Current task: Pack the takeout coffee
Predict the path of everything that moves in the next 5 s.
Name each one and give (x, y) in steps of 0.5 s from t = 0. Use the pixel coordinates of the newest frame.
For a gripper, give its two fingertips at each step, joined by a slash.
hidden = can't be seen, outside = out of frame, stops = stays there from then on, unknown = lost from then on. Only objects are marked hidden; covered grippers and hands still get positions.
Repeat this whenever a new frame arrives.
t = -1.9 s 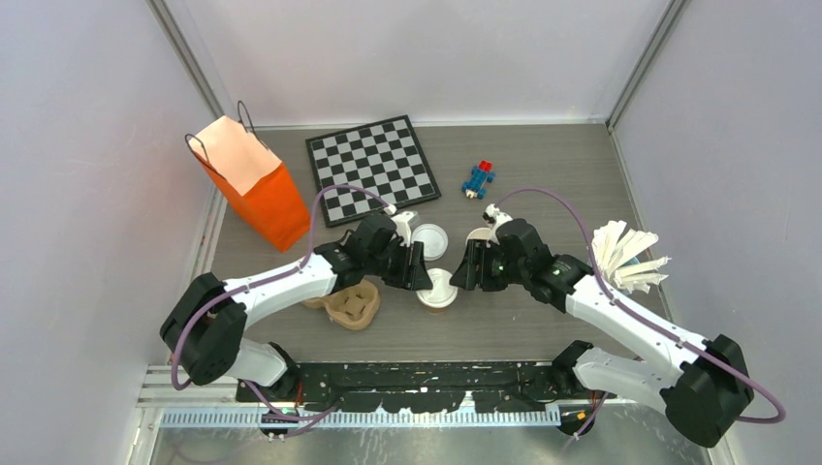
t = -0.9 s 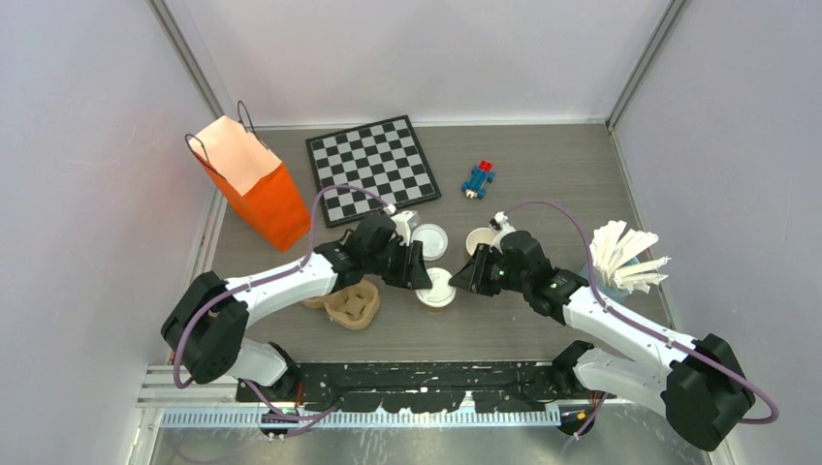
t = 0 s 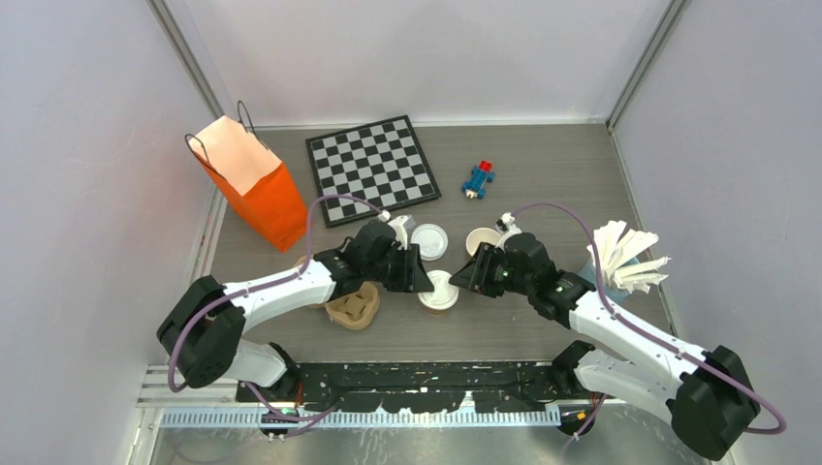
robot's left gripper: (421, 287)/(431, 288) (421, 288)/(432, 288) (423, 287)/(433, 288) (424, 287)/(434, 287) (423, 286)/(432, 285) (413, 293)/(428, 292) (399, 282)/(417, 281) (395, 275)/(407, 273) (394, 277)/(406, 275) (396, 283)/(404, 281) (392, 266)/(404, 265)
robot's right gripper: (451, 281)/(460, 284) (454, 286)/(466, 293) (448, 296)/(457, 302) (450, 298)/(456, 302) (449, 297)/(455, 300) (445, 293)/(452, 295) (443, 292)/(458, 294) (438, 286)/(452, 287) (433, 277)/(437, 277) (420, 280)/(424, 281) (417, 263)/(434, 264)

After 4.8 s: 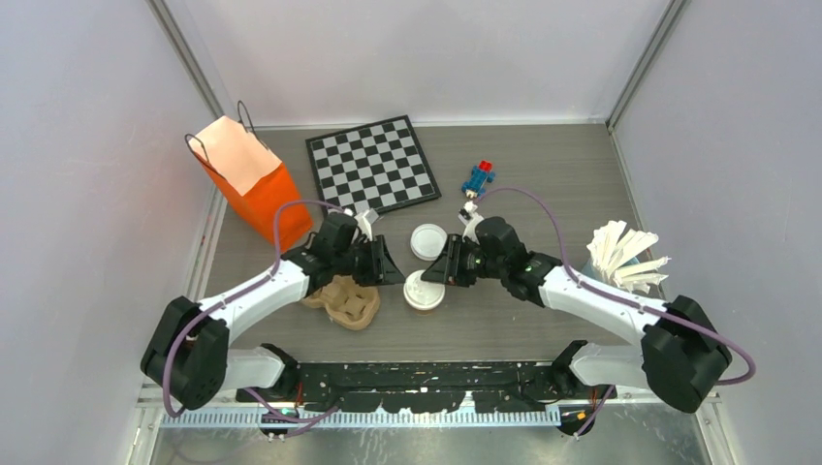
brown paper cup with white lid: (424, 293) (424, 293) (424, 293) (426, 293) (428, 293) (446, 255) (493, 218) (525, 223) (526, 237) stops
robot's left gripper: (394, 281)/(403, 278) (366, 243)/(395, 250) (322, 266)/(355, 283) (318, 266)/(352, 283) (317, 266)/(351, 283) stops
robot's right gripper: (422, 277)/(429, 278) (410, 287)/(438, 273) (408, 291)/(436, 270) (409, 293)/(437, 271) (412, 292)/(439, 273) (421, 260)/(452, 245) (495, 189)/(531, 190) (516, 205)/(550, 209) (512, 219)/(549, 224) (514, 211)/(550, 217) (440, 226)/(459, 223)

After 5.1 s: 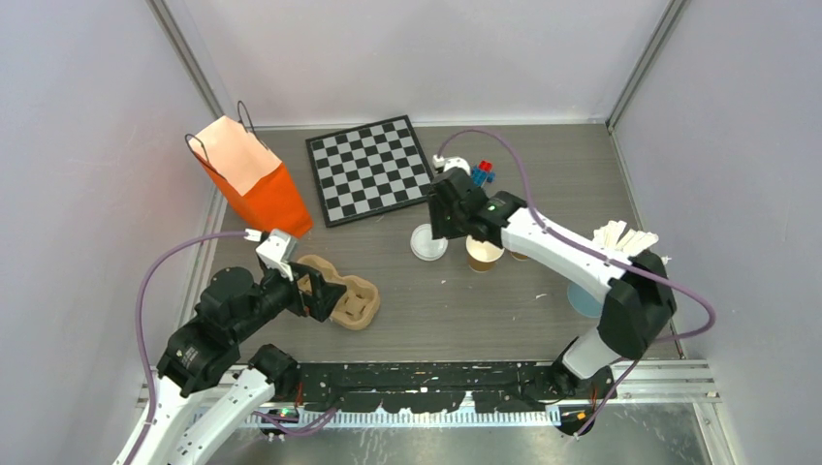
white plastic cup lid: (429, 241) (429, 241) (429, 241) (431, 241) (431, 240) (430, 240) (430, 241) (431, 242) (433, 243) (428, 263) (420, 290)
robot's left gripper: (311, 267)/(346, 284) (310, 268)/(345, 286) (310, 268)/(345, 285) (309, 268)/(345, 285) (307, 266)/(343, 283) (318, 263)/(350, 289) (319, 263)/(351, 290) (317, 262)/(349, 289) (319, 262)/(351, 288) (322, 263)/(353, 289) (353, 268)/(370, 310)
robot's right gripper: (436, 228)/(452, 225) (411, 242)/(423, 239) (408, 240)/(418, 237) (412, 241)/(415, 240) (418, 236)/(418, 236) (416, 243)/(425, 239) (409, 250)/(418, 244) (416, 251)/(420, 248) (419, 248)/(419, 248) (416, 248)/(417, 248) (414, 294)/(414, 294)

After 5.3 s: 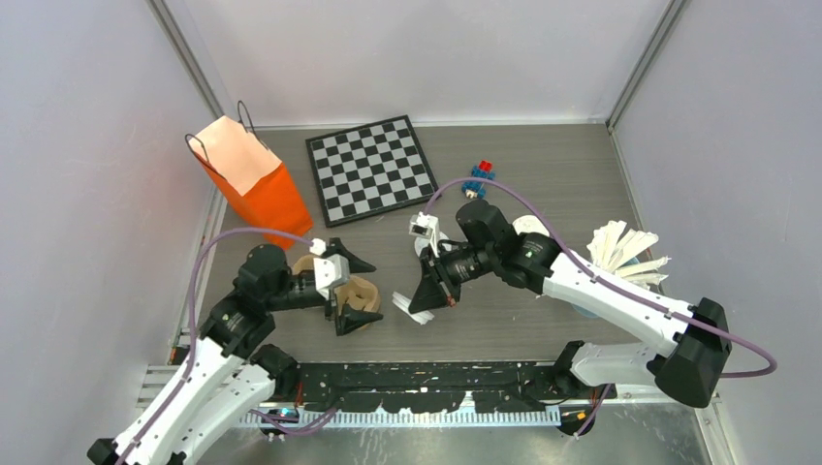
brown paper cup: hidden hidden hidden (484, 249) hidden (484, 249) (483, 251) (471, 265) (449, 289) stops
white plastic cup lid: (412, 308) (411, 316) (411, 316) (404, 308) (396, 301) (380, 306) (373, 306) (364, 296) (351, 294) stops
robot's left gripper: (376, 269)/(384, 314) (397, 283)/(390, 324) (405, 301)/(399, 327) (403, 304)/(402, 315) (394, 292)/(395, 301) (379, 299)/(381, 309) (373, 301)/(375, 311) (364, 280)/(369, 288) (352, 265)/(362, 272) (320, 267)/(342, 273) (286, 258)/(310, 261)
robot's right gripper: (411, 308)/(411, 308) (411, 317)/(411, 317) (409, 316)/(409, 316) (410, 311)/(410, 307) (424, 269)/(446, 251) (460, 250)/(485, 241) (464, 253)/(474, 249) (458, 263)/(459, 262) (431, 297)/(435, 294) (402, 285)/(422, 273) (356, 288)/(376, 268)

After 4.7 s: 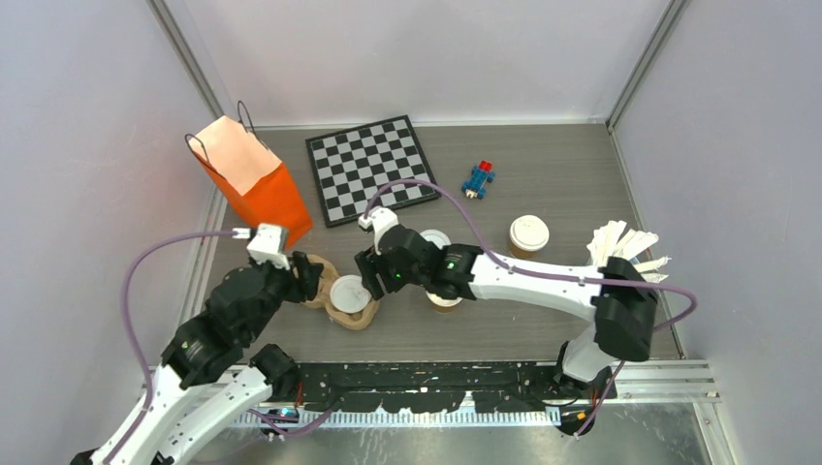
white plastic cup lid: (349, 294) (349, 294) (350, 289) (352, 275) (403, 260) (444, 254) (447, 265) (445, 275) stops
robot's left gripper: (299, 258)/(322, 262) (283, 258)/(307, 261) (283, 258)/(307, 261) (283, 258)/(308, 261) (308, 258)/(336, 265) (368, 267)/(398, 280) (400, 264)/(419, 270) (415, 265)/(429, 269) (419, 271)/(429, 273) stops
robot's right gripper: (365, 283)/(388, 266) (354, 291)/(370, 272) (357, 286)/(364, 278) (356, 277)/(362, 270) (404, 259)/(411, 255) (460, 255)/(468, 253) (451, 269)/(459, 269) (452, 275)/(460, 275) stops

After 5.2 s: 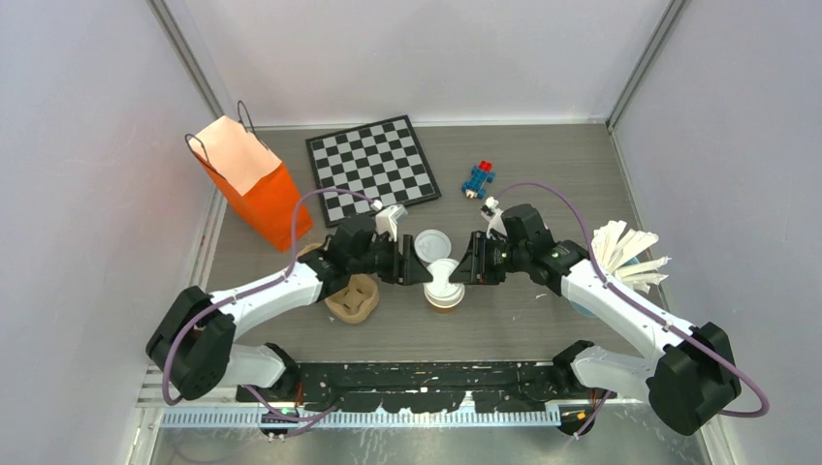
robot's right gripper: (451, 279)/(459, 281) (449, 281)/(457, 283) (449, 282)/(459, 284) (451, 282)/(463, 285) (455, 283)/(464, 285) (456, 280)/(462, 281) (456, 278)/(463, 279) (463, 271)/(469, 273) (464, 279)/(472, 282) stops

